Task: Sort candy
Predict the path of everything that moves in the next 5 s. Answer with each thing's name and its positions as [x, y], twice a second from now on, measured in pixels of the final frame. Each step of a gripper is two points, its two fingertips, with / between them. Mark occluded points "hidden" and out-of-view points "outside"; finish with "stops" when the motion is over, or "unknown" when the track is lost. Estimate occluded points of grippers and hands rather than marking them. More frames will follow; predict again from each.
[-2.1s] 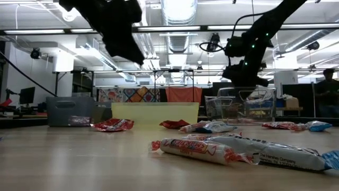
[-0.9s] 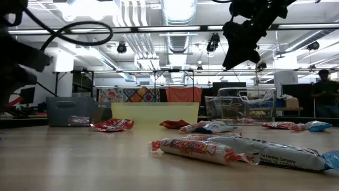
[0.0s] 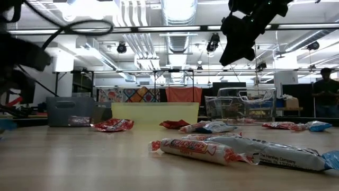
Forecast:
white and blue candy bar: [2, 126] [40, 85] [103, 49] [156, 47] [153, 85] [140, 108] hidden hidden hidden hidden hidden
robot's left gripper: outside [34, 79]/[34, 79] [109, 43]/[109, 43] [167, 36]/[167, 36] [152, 93]/[152, 93] [146, 114]/[146, 114] [149, 109]/[148, 111] [153, 93]/[153, 92] [161, 68]/[161, 67] [161, 42]/[160, 40] [161, 40]/[160, 38]
robot's right gripper: [221, 62]/[223, 64] [215, 47]/[216, 50] [208, 30]/[207, 35] [198, 36]/[196, 40] [207, 48]/[206, 52] [206, 49]/[205, 53] [206, 48]/[206, 53] [206, 47]/[206, 53] [244, 63]/[246, 69] outside outside

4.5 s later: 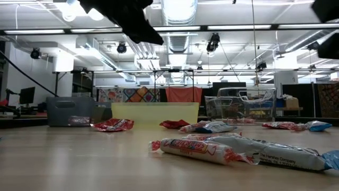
Smarties candy roll: hidden hidden hidden hidden hidden hidden hidden hidden [245, 55] [237, 85] [237, 119]
robot's left gripper: [161, 42]/[160, 40] [161, 40]/[160, 38] [156, 46]/[155, 43] [156, 46]/[155, 44] [156, 50]/[155, 48] [154, 54]/[153, 52] [154, 54]/[153, 52] [156, 52]/[155, 50] [163, 44]/[162, 42] stops
robot's right gripper: outside outside outside outside outside outside outside [335, 93]/[331, 93] [241, 58]/[241, 58] [240, 82]/[242, 82] [237, 95]/[243, 95]

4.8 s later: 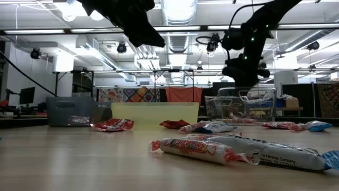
red candy packet: [113, 125] [113, 125] [113, 125] [113, 125] [113, 125] [113, 125] [115, 122] [105, 98] [94, 85] [80, 114] [80, 119]
robot's left gripper: [163, 44]/[162, 42] [156, 52]/[155, 49] [102, 77]/[102, 74] [106, 84]/[107, 80] [113, 110]/[113, 110] [104, 125]/[105, 127] [107, 126]/[107, 126] [108, 67]/[108, 67] [85, 85]/[85, 85] [81, 105]/[81, 105] [80, 101]/[82, 102]
robot's right gripper: [239, 96]/[243, 95] [230, 76]/[236, 77] [221, 47]/[224, 50] [222, 40]/[224, 44] [223, 42]/[224, 47] [222, 50]/[223, 53] stops

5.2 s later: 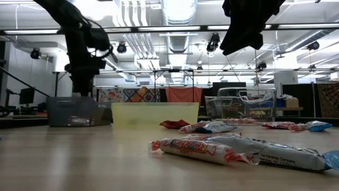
robot's left gripper: [83, 94]/[85, 95] [125, 49]/[126, 46] [131, 39]/[131, 36] [132, 40]/[132, 37] [134, 47]/[134, 45] stops
robot's right gripper: [222, 50]/[224, 54] [232, 63]/[236, 71] [277, 81]/[283, 90] [286, 70]/[293, 79] [282, 66]/[292, 74] [282, 62]/[291, 71] [336, 81]/outside [298, 87]/[301, 86] [306, 106]/[309, 103] [313, 112]/[321, 111] [311, 129]/[324, 129]

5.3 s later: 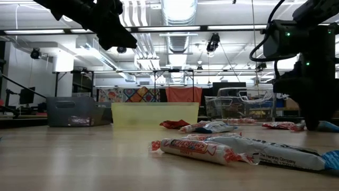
white and blue candy bar: [319, 126] [304, 113] [252, 66] [216, 33] [213, 24] [210, 21] [210, 20] [179, 60] [147, 100] hidden hidden
robot's left gripper: [135, 45]/[136, 42] [138, 38]/[138, 34] [151, 26]/[150, 21] [173, 27]/[169, 18] [189, 12]/[183, 1] [201, 13]/[196, 1] [202, 10]/[201, 9] [170, 69]/[170, 69] [148, 102]/[149, 102] [158, 92]/[162, 92] [161, 77]/[164, 76]
robot's right gripper: [315, 130]/[323, 130] [300, 114]/[301, 115] [247, 67]/[247, 68] [212, 31]/[212, 32] [207, 21]/[206, 22] [206, 17]/[205, 18] [205, 18]/[204, 22] [208, 34]/[211, 40] [209, 36]/[212, 43] [210, 44]/[215, 51] [216, 74]/[221, 81]

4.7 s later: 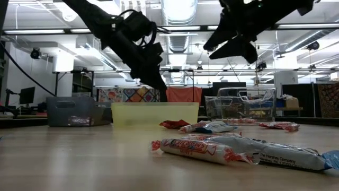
Smarties candy roll: [195, 126] [195, 126] [195, 126] [195, 126] [195, 126] [195, 126] [198, 121] [193, 91] [182, 48] [185, 44] [187, 39]
robot's left gripper: [162, 89]/[165, 89] [161, 66]/[162, 63] [158, 66]/[155, 62] [179, 94]/[177, 90] [183, 122]/[186, 121] [189, 123]/[193, 124] [185, 129]/[185, 129] [180, 92]/[181, 92] [171, 52]/[171, 52] [177, 43]/[177, 43] [180, 42]/[180, 42]
robot's right gripper: [204, 50]/[210, 58] [240, 87]/[246, 91] [254, 91]/[259, 93] [255, 92]/[259, 93] [255, 92]/[259, 94] [253, 92]/[258, 93] [253, 92]/[257, 93] [231, 80]/[234, 82] [200, 44]/[201, 48] [195, 36]/[196, 39] [195, 36]/[195, 38]

